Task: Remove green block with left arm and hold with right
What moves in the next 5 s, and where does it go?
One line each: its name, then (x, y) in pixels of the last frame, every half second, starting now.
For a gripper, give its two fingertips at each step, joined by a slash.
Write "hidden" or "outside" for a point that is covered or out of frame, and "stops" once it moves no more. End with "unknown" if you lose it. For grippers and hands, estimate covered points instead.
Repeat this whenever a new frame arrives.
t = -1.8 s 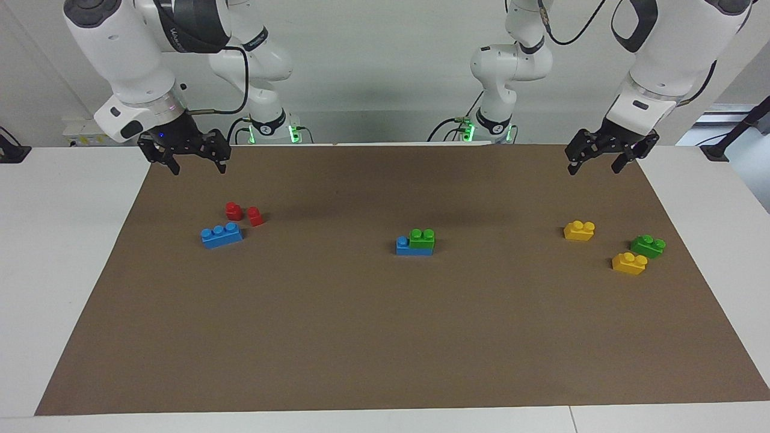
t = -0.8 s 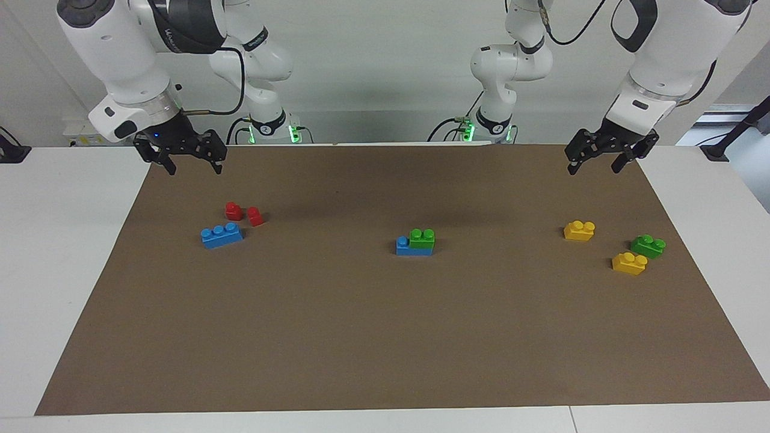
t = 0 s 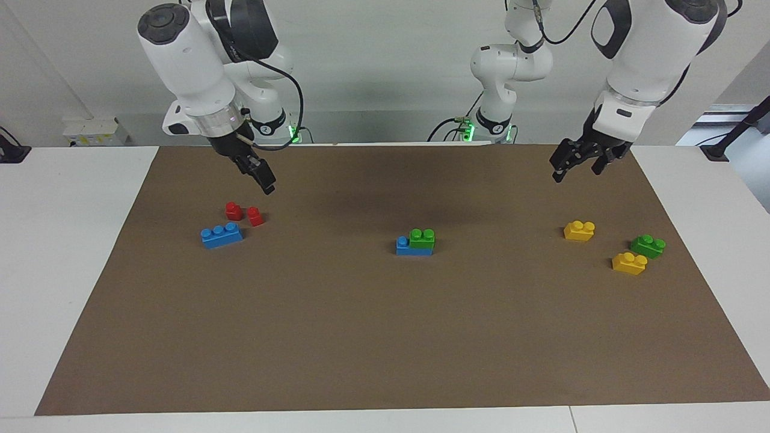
green block: (422, 239) (422, 239) (422, 239) (422, 239) (422, 239) (422, 239) (422, 233) (420, 232) (420, 232) (428, 223) (453, 217)
long blue block: (414, 247) (414, 247) (414, 247) (414, 247) (414, 247) (413, 246) (413, 243) (414, 242) (414, 243) (413, 243) (391, 246)
robot's left gripper: (558, 180)/(594, 172) (518, 194)/(536, 173) (477, 212)/(479, 186) (455, 234)/(451, 207) (440, 243)/(434, 216) (429, 246)/(423, 219) (429, 248)/(423, 223) (428, 247)/(424, 228) (426, 242)/(424, 232) (431, 232)/(430, 223) (459, 224)/(458, 214)
robot's right gripper: (250, 172)/(271, 192) (304, 192)/(309, 219) (355, 209)/(356, 236) (381, 219)/(382, 245) (390, 225)/(393, 250) (400, 231)/(402, 254) (407, 237)/(409, 246) (406, 238)/(408, 247) (404, 240)/(406, 249) (405, 240)/(406, 249) (395, 243)/(396, 253)

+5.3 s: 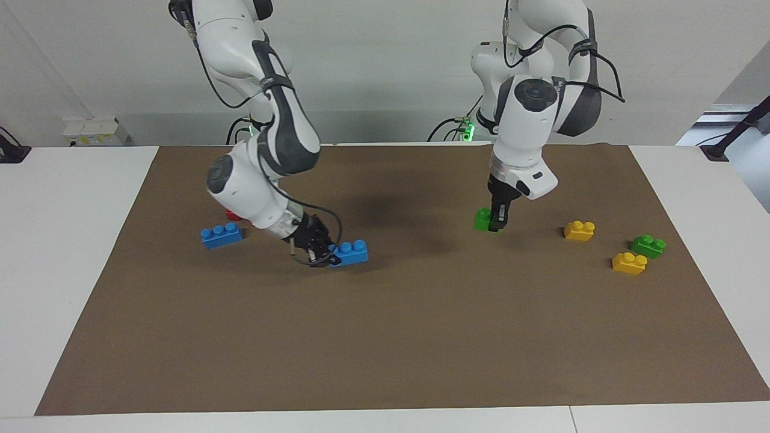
green block: (487, 220) (541, 229) (570, 243) (582, 262) (581, 271) stops
long blue block: (349, 253) (273, 260) (252, 262) stops
robot's left gripper: (493, 230)/(493, 220) (552, 240)/(554, 231) (580, 255)/(582, 246) (588, 273)/(591, 264) (588, 281)/(589, 272) (590, 285)/(591, 274) (592, 292)/(597, 266) (594, 293)/(600, 267) (599, 282)/(614, 260) (599, 237)/(630, 223) (592, 182)/(628, 174)
robot's right gripper: (339, 251)/(341, 262) (251, 260)/(251, 270) (242, 258)/(242, 269) (245, 261)/(245, 271) (242, 252)/(241, 277) (227, 227)/(233, 255) (209, 194)/(239, 206) (183, 184)/(225, 183) (172, 184)/(215, 184) (175, 184)/(218, 184) (179, 182)/(221, 182)

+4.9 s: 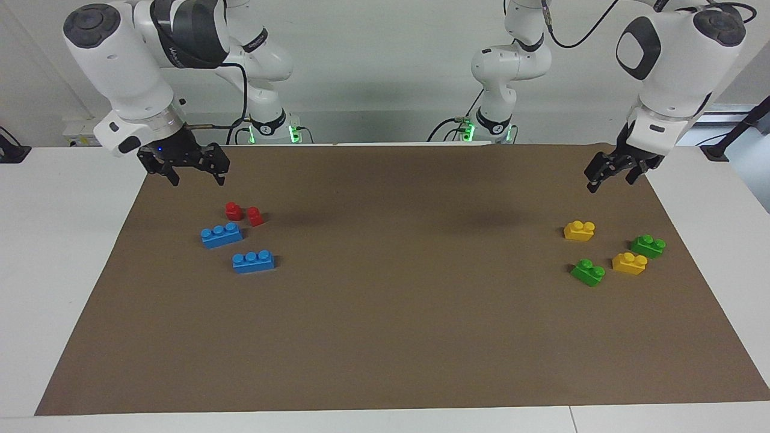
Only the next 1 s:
robot's left gripper: (595, 190)/(630, 182) (584, 170)/(621, 163) (584, 169)/(622, 163)

